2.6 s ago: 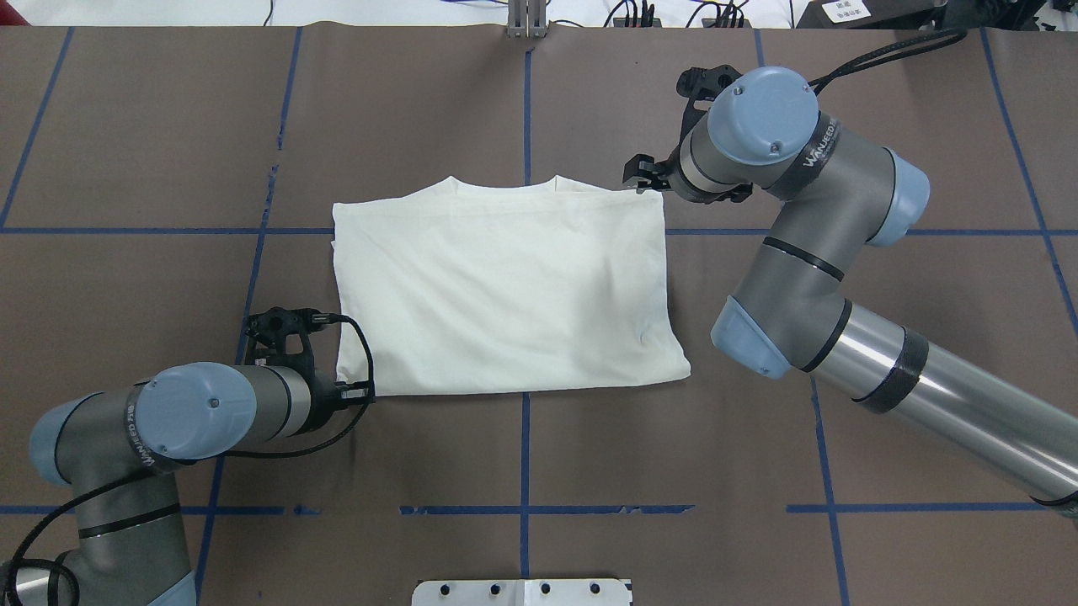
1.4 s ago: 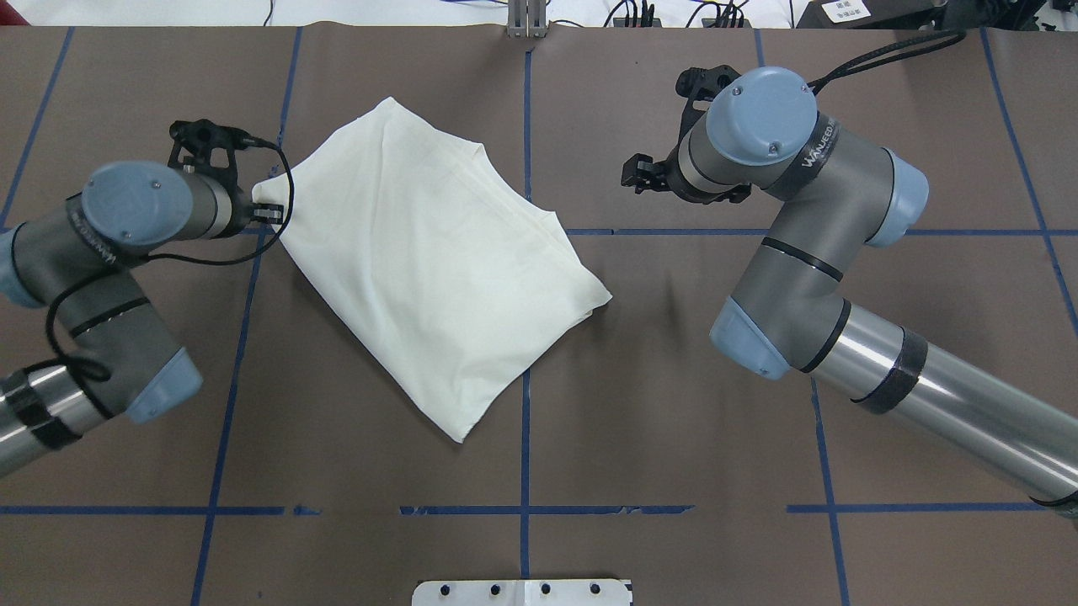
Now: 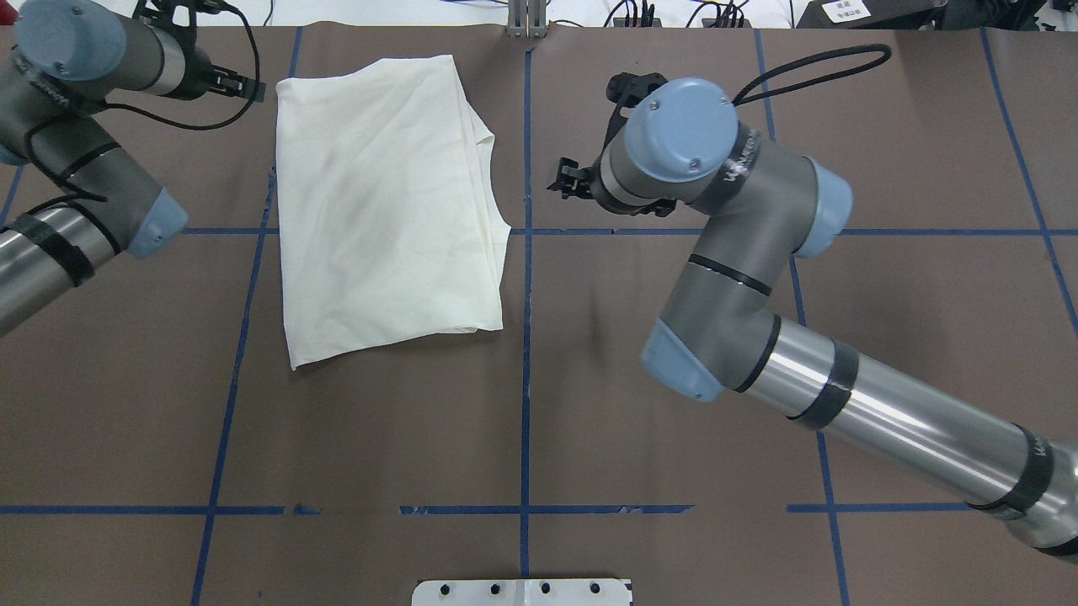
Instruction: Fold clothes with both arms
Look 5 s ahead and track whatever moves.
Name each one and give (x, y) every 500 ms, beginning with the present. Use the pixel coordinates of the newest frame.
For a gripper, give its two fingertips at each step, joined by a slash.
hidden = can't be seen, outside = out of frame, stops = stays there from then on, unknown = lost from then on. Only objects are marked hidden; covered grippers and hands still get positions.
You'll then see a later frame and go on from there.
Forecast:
white t-shirt: (386, 210) (386, 210) (386, 210) (386, 210) (386, 210) (390, 212) (449, 237) (502, 261) (534, 281) (565, 301) (566, 301)
robot's left gripper: (213, 78)/(260, 93) (192, 87)/(247, 105) (186, 93)/(241, 111) (183, 96)/(238, 113) (181, 98)/(236, 115) (181, 98)/(236, 115) (182, 97)/(237, 115) (179, 102)/(234, 120) (183, 106)/(238, 123) (227, 149)/(281, 156) (314, 275)/(366, 264)
robot's right gripper: (567, 192)/(630, 207) (478, 188)/(536, 209) (467, 207)/(513, 223) (470, 223)/(512, 235) (474, 227)/(510, 237) (490, 232)/(493, 233) (516, 233)/(518, 234) (622, 289)/(624, 289) (674, 343)/(678, 343) (652, 343)/(690, 348) (676, 354)/(734, 362)

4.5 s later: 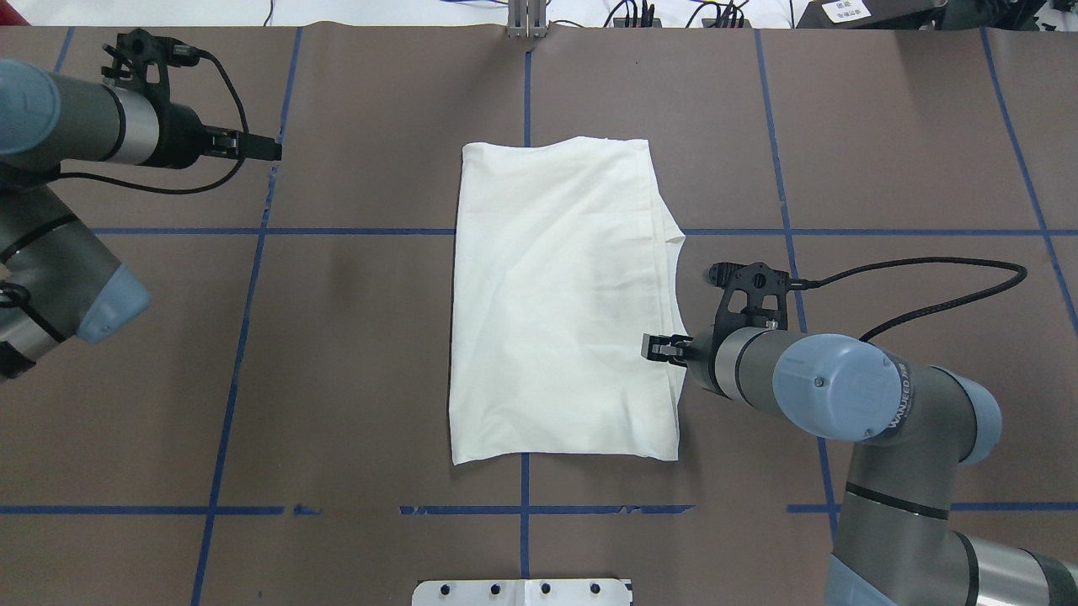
robot's left gripper: (229, 151)/(283, 158) (316, 277)/(367, 267) (398, 400)/(432, 378) (437, 444)/(465, 425) (447, 466)/(476, 448) (453, 467)/(481, 450) (466, 459)/(471, 456) (470, 456)/(471, 455) (472, 452)/(473, 452) stops
robot's right gripper: (651, 343)/(690, 348) (677, 354)/(735, 363) (710, 356)/(766, 370) (711, 355)/(767, 369) (711, 354)/(766, 368) (712, 352)/(767, 367) (711, 352)/(767, 367) (692, 337)/(748, 363) (636, 363)/(694, 399) (608, 412)/(659, 452) (616, 420)/(663, 458)

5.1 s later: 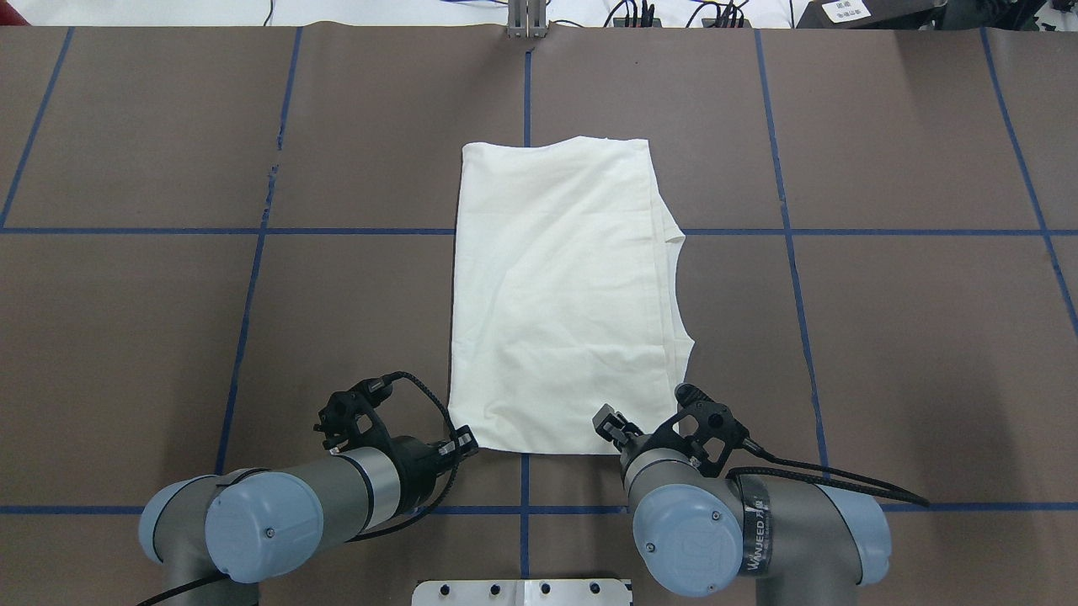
white t-shirt: (566, 301) (566, 301) (566, 301) (566, 301) (566, 299) (558, 311) (534, 347) (527, 343) (527, 329) (526, 315) (526, 310)
robot's left gripper: (472, 445)/(474, 445) (473, 446)/(474, 445) (473, 445)/(474, 444) (473, 445)/(474, 444) (474, 445)/(475, 444) (468, 444)/(470, 443) (430, 461)/(432, 461) (425, 445)/(427, 444) (421, 350)/(423, 349) (415, 272)/(417, 271) (417, 234)/(418, 233)
robot's right gripper: (616, 420)/(663, 458) (617, 420)/(660, 457) (610, 424)/(652, 459) (612, 429)/(642, 454) (623, 435)/(625, 437) (614, 426)/(616, 428) (620, 443)/(622, 445) (618, 425)/(620, 427) (604, 326)/(606, 328) (590, 259)/(592, 261) (584, 241)/(586, 242)

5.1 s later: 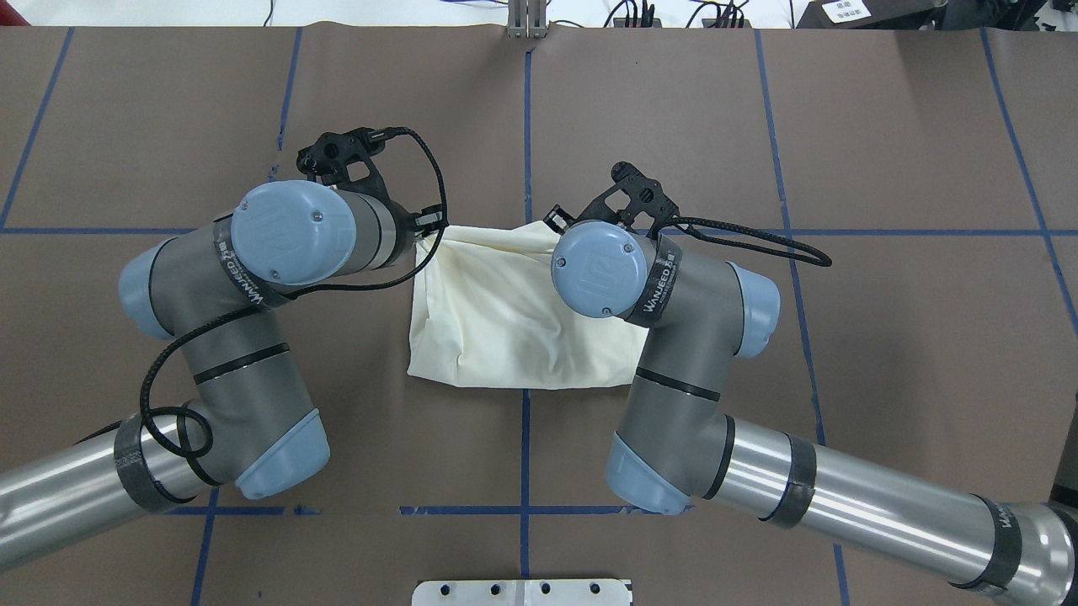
robot's left gripper: (416, 233)/(417, 233) (416, 233)/(417, 233) (413, 236)/(422, 233) (383, 233)/(439, 227) (368, 231)/(433, 227) (366, 232)/(431, 227) (366, 235)/(431, 231) (383, 282)/(442, 277) (422, 319)/(442, 316) (426, 320)/(440, 318) (417, 325)/(418, 325)
robot's right gripper: (585, 240)/(586, 242) (585, 239)/(586, 240) (582, 237)/(591, 244) (540, 238)/(587, 264) (527, 270)/(586, 288) (566, 239)/(623, 251) (620, 179)/(676, 194) (613, 156)/(671, 171) stops

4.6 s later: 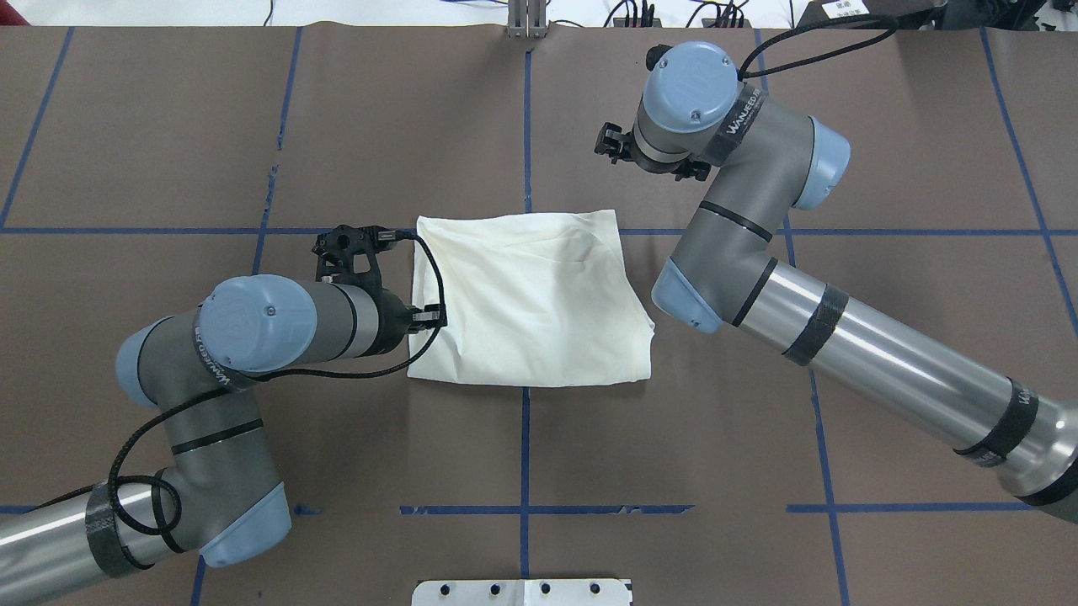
white t-shirt: (526, 303) (511, 307) (499, 310) (499, 311) stops
robot's left gripper: (428, 320)/(435, 319) (406, 329)/(407, 329) (392, 345)/(392, 345) (381, 347)/(414, 344) (381, 355)/(422, 352) (402, 367)/(416, 366) (404, 371)/(405, 370) (404, 369)/(409, 369) (400, 366)/(454, 362) stops

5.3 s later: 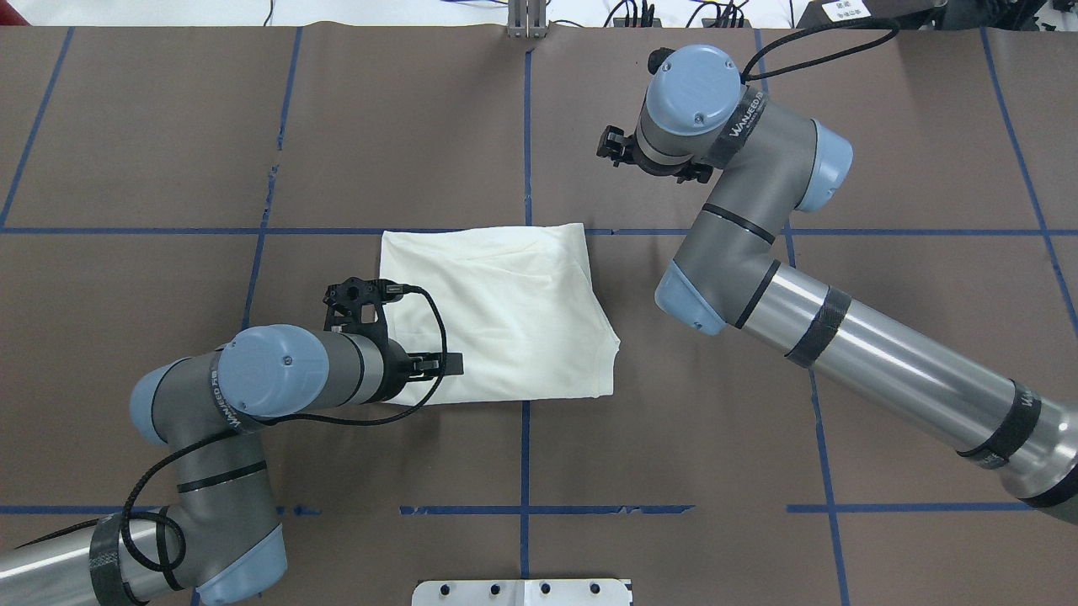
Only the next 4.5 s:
robot's left gripper: (398, 370)/(455, 365) (385, 336)/(448, 334) (287, 262)/(360, 272) (51, 174)/(128, 210) outside outside outside outside outside outside
robot's right gripper: (619, 161)/(676, 176) (608, 157)/(666, 172) (664, 148)/(728, 157) (883, 129)/(957, 119) outside outside outside stops

